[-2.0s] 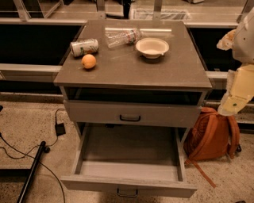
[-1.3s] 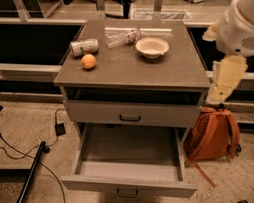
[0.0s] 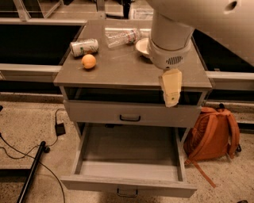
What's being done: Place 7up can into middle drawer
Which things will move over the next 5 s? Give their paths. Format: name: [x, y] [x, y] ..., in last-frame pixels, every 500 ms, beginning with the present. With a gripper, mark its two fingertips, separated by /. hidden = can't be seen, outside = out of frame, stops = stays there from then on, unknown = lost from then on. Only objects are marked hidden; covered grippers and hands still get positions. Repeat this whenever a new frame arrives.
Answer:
robot gripper with yellow fingers: [171, 105]/[154, 43] [161, 81]/[137, 27] [147, 65]/[120, 18] [131, 55]/[104, 17] [112, 51]/[91, 22] [104, 52]/[86, 27] [95, 54]/[80, 32] [95, 53]/[81, 34] [94, 53]/[82, 36] [93, 53]/[83, 38] [91, 54]/[82, 40]

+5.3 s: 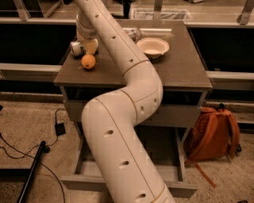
silver and green 7up can: [84, 47] [85, 45] [87, 43] [91, 41] [102, 39] [110, 40] [119, 30] [120, 45] [121, 60] [121, 77] [120, 96]
robot gripper with yellow fingers: [90, 54]/[81, 41] [90, 52]/[81, 39] [91, 50]/[82, 37] [95, 48]/[86, 35] [106, 47]/[98, 33] [115, 47]/[105, 33] [125, 38]/[114, 23] [127, 53]/[113, 38] [130, 67]/[112, 53] [131, 82]/[110, 69] [130, 100]/[109, 90]

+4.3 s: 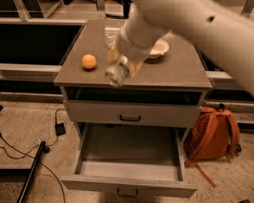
silver and green 7up can: [121, 70] [120, 90] [122, 101] [136, 120] [140, 127] [143, 134] [153, 155] [152, 160] [149, 158] [146, 156] [145, 159]
robot gripper with yellow fingers: [131, 76]/[111, 63] [130, 94]/[109, 83] [133, 103]/[111, 96] [146, 120]/[126, 116] [151, 126]/[131, 124] [153, 134]/[135, 131] [161, 154]/[146, 150] [160, 160]/[146, 157] [157, 158]/[143, 156] [154, 157]/[140, 154] [153, 159]/[139, 157]

